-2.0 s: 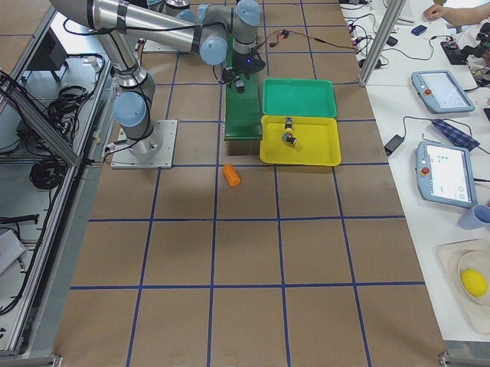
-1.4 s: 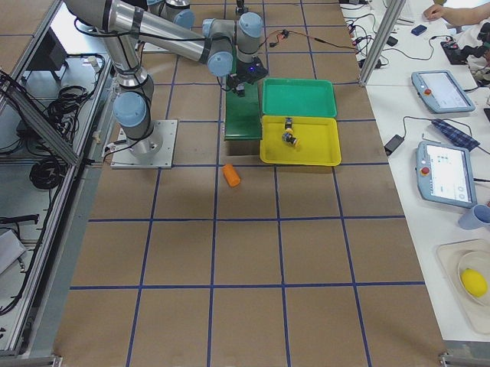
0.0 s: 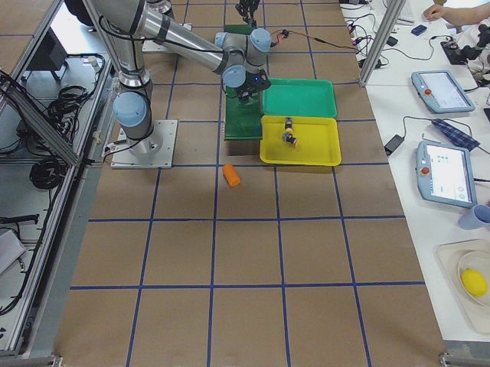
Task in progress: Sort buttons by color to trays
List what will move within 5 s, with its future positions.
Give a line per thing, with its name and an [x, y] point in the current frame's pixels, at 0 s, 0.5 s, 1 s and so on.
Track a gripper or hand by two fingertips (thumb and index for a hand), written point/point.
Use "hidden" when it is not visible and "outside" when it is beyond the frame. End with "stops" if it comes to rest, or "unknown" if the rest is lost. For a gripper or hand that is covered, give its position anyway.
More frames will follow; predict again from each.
black push button with green cap: [244, 97] [260, 87] [274, 83] [285, 93] [286, 97] stops
orange cylinder: hidden hidden [242, 63] [242, 65] [242, 68] [242, 70] [242, 72] [242, 75] [243, 77] [243, 80] [243, 82]
human hand: [428, 19]/[424, 15] [428, 19]/[424, 15] [428, 17]/[424, 14] [429, 14]/[426, 10] [430, 14]/[426, 11] [430, 14]/[426, 11] [428, 14]/[424, 10] [426, 13]/[422, 7] stops
robot's left gripper: [253, 23]/[248, 25] [246, 35]/[240, 36] [246, 37]/[233, 38] [253, 25]/[236, 27] [256, 4]/[240, 7] outside outside outside stops
robot's right gripper: [250, 95]/[240, 99] [257, 91]/[250, 93] [284, 82]/[277, 86] [293, 95]/[286, 99] [293, 98]/[286, 102] [296, 92]/[286, 97] [290, 67]/[279, 74] [276, 53]/[263, 61] [260, 55]/[242, 63] [253, 65]/[236, 72] [252, 62]/[235, 70]

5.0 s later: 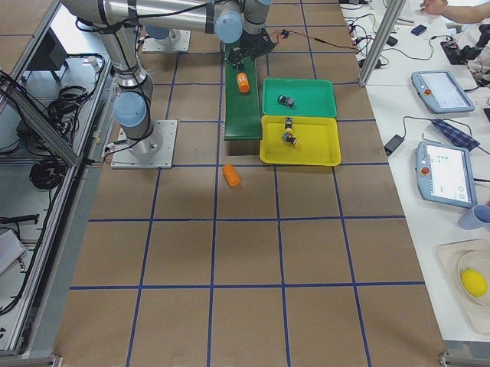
black push button with green cap: [240, 63] [240, 66] [240, 68] [240, 71] [240, 73] [244, 74] [247, 74] [262, 80] [284, 88] [298, 93] [298, 93]
orange cylinder: [243, 83] [243, 85] [243, 88] [243, 91] [243, 93] [243, 96] [243, 98] [244, 101] [244, 104] [244, 107] [244, 110]
robot's right gripper: [252, 62]/[235, 69] [250, 65]/[232, 72] [248, 64]/[231, 70] [248, 67]/[231, 72] [250, 70]/[234, 75] [249, 74]/[233, 78] [247, 77]/[241, 79] [274, 74]/[268, 77] [301, 80]/[296, 84] [303, 72]/[291, 83] [283, 54]/[276, 67]

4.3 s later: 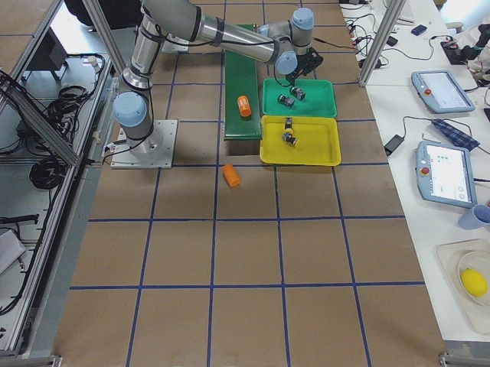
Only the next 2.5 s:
orange cylinder: [244, 106] [244, 109] [244, 112] [244, 115] [245, 119] [245, 122]
robot's right gripper: [305, 77]/[294, 85] [292, 61]/[282, 74] [264, 44]/[262, 59] [256, 51]/[256, 68] [253, 58]/[252, 73] [253, 56]/[253, 72]

